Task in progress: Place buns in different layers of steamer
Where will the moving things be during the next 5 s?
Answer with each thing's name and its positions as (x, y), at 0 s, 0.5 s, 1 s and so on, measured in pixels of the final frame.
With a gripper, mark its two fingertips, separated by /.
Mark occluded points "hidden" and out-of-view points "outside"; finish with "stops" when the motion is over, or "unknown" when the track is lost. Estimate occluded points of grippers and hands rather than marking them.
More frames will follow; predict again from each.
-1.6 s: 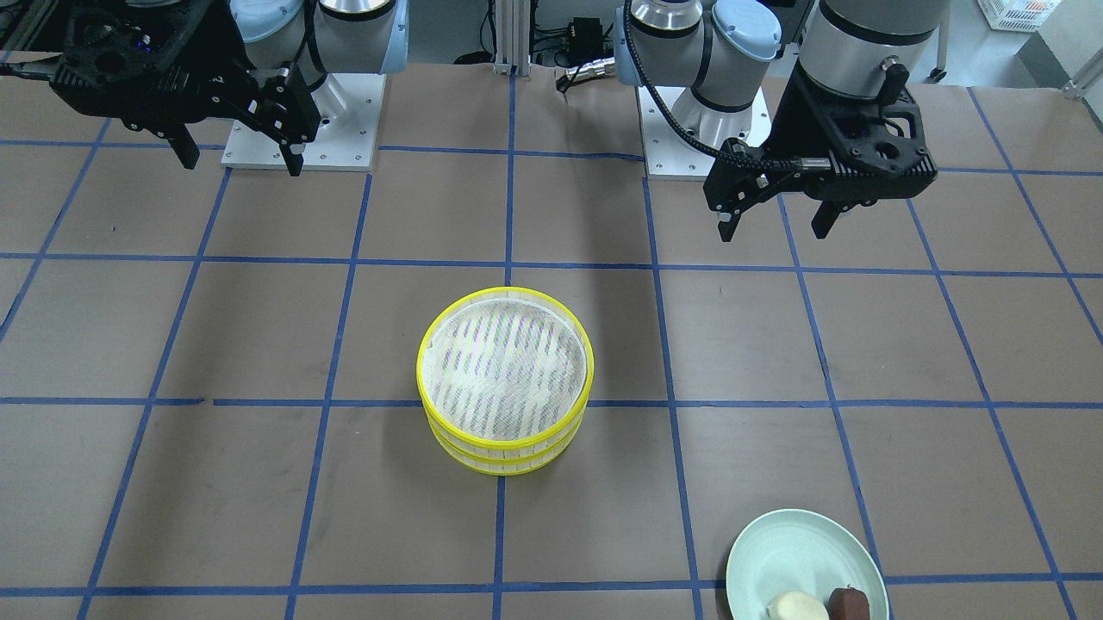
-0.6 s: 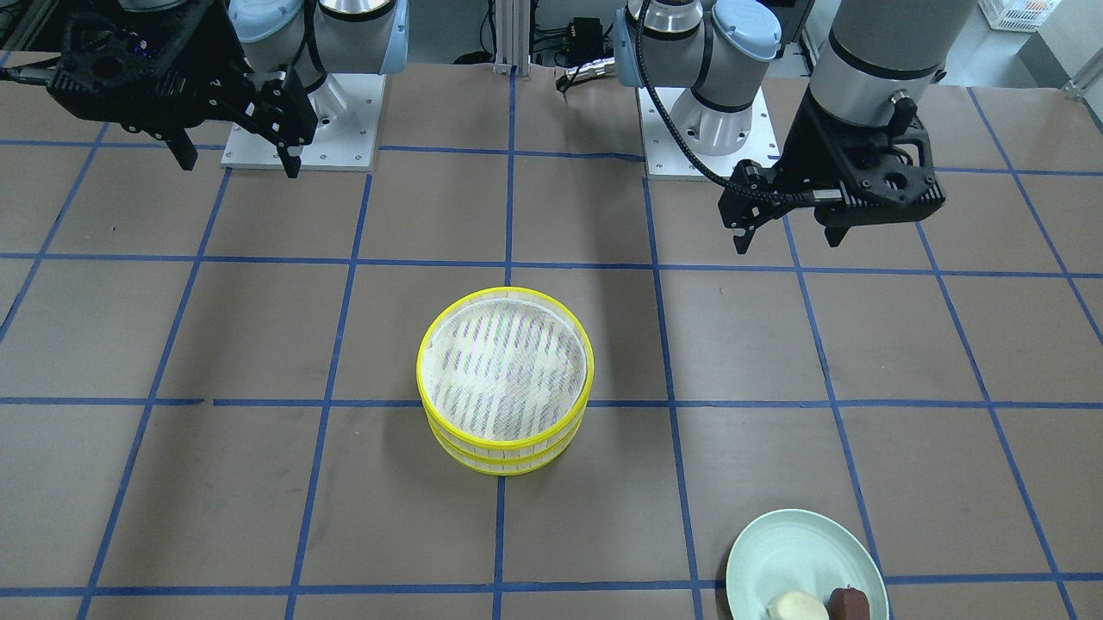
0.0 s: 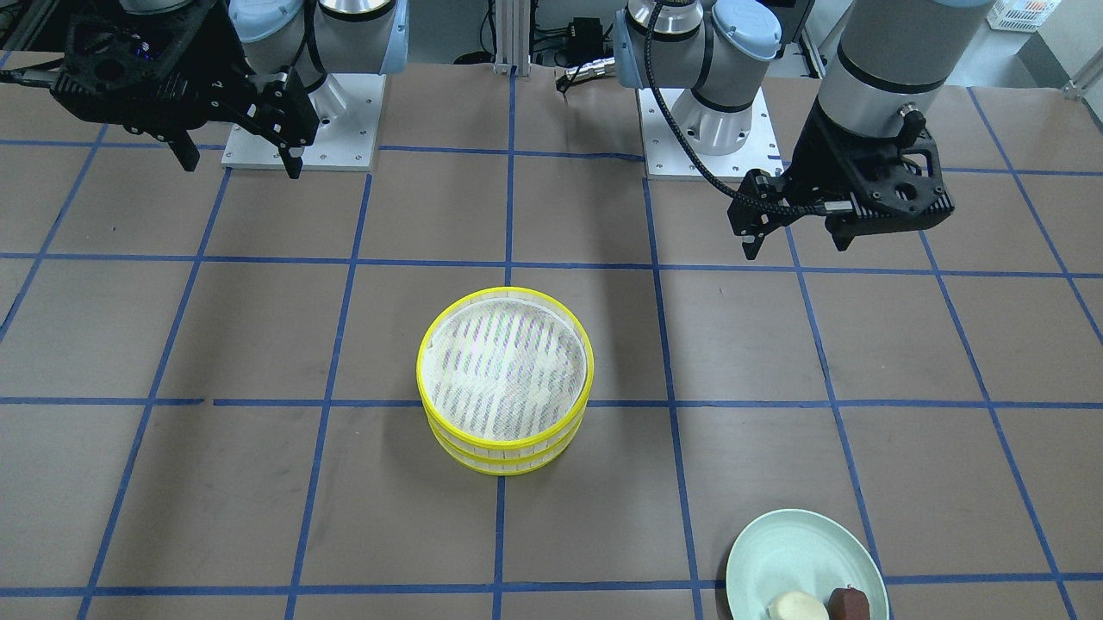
robot's left gripper: (832, 247)/(750, 256) (834, 244)/(751, 252) (840, 262)/(756, 269) (845, 371)/(760, 377) (833, 494)/(754, 500) (861, 559)/(787, 560) (856, 589)/(796, 600) (851, 586)/(794, 612) (839, 593)/outside (824, 595)/outside (818, 596)/outside
robot's right gripper: (295, 175)/(200, 167) (300, 178)/(206, 172) (309, 195)/(216, 193) (311, 203)/(218, 202) (329, 210)/(237, 212) (352, 208)/(263, 212) (365, 233)/(277, 237) (423, 316)/(342, 317) (446, 342)/(371, 340) (449, 361)/(388, 358) (421, 365)/(411, 365)

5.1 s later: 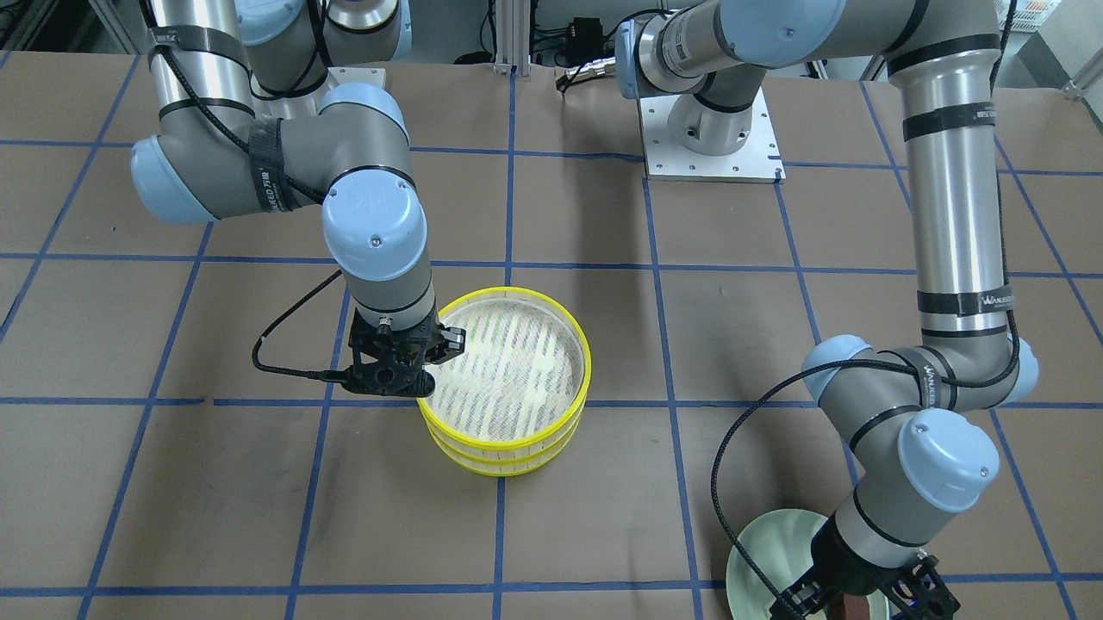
yellow-rimmed steamer layer: (505, 374) (424, 313) (342, 252) (305, 228) (297, 224) (299, 224) (299, 224) (297, 225) (345, 272) (423, 345) (455, 359)
white bun: hidden hidden (774, 591) (681, 554) hidden hidden hidden (476, 350) hidden hidden hidden
robot's left gripper: (815, 599)/outside (800, 615)/outside (790, 599)/(784, 603) (692, 560)/(687, 562) (561, 482)/(556, 483) (526, 417)/(521, 418) (520, 377)/(495, 384) (543, 358)/(483, 376) (660, 399)/(597, 416) (792, 443)/(724, 444) (875, 511)/(801, 499)
robot's right gripper: (418, 364)/(412, 364) (379, 317)/(373, 317) (252, 242)/(245, 242) (196, 218)/(189, 218) (197, 218)/(190, 218) (199, 217)/(192, 217) (201, 218)/(194, 218) (201, 218)/(194, 218) (197, 247)/(190, 247) (321, 331)/(314, 330) (399, 354)/(393, 353)

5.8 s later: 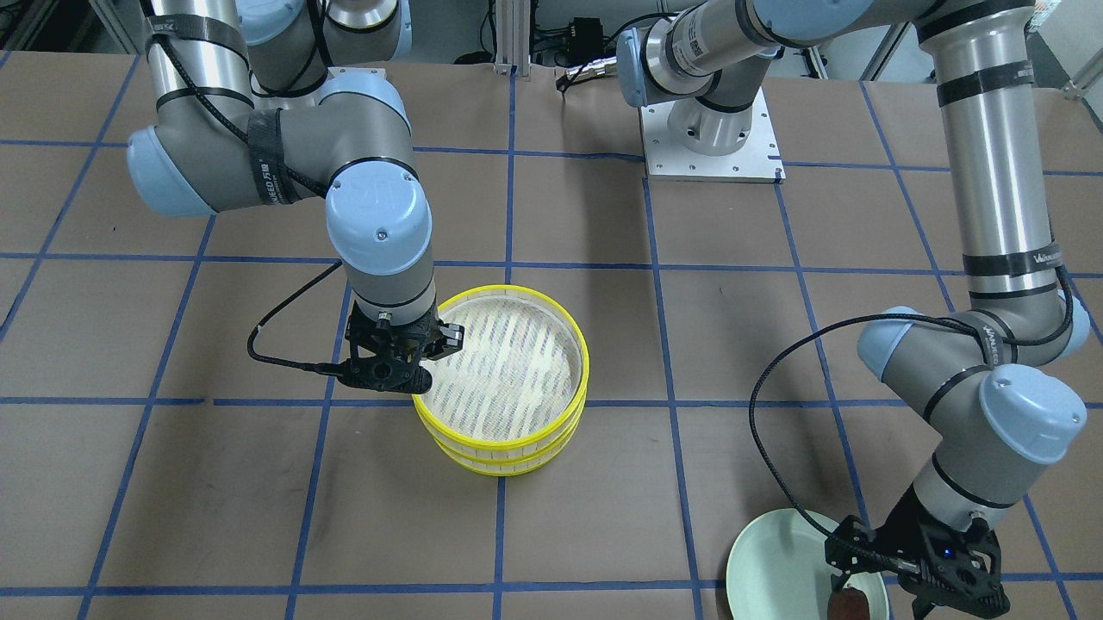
brown bun: (848, 606) (848, 606) (848, 606) (848, 606) hidden hidden hidden hidden (511, 409) (491, 385) (472, 361)
robot's left gripper: (910, 611)/(835, 586) outside/(831, 601) outside/(822, 602) outside/(817, 606) outside/(831, 617) (855, 618)/(843, 615) (776, 593)/(767, 591) (631, 498)/(623, 495) (517, 409)/(509, 406) (529, 369)/(500, 359) (563, 353)/(494, 333)
robot's right gripper: (414, 360)/(408, 359) (418, 359)/(412, 358) (425, 357)/(419, 356) (433, 356)/(411, 354) (441, 306)/(364, 301) (381, 226)/(291, 218) (322, 208)/(229, 196) (315, 201)/(221, 191) (315, 201)/(219, 199) stops

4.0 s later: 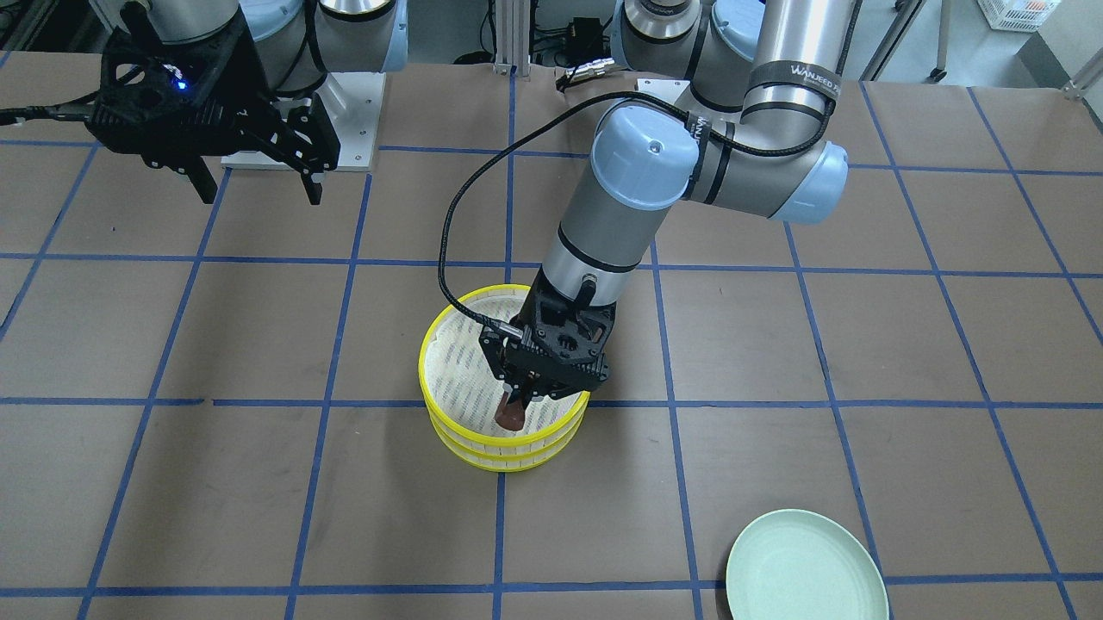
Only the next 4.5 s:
brown bun: (512, 410) (492, 386) (473, 363) (453, 342) stops
robot's left gripper: (519, 412)/(512, 409) (526, 371)/(500, 362) (562, 354)/(494, 333) (632, 331)/(557, 317) (768, 283)/(683, 278) (850, 233)/(764, 237) (845, 224)/(761, 228) (839, 219)/(754, 222) (826, 220)/(741, 221) (830, 218)/(745, 220)

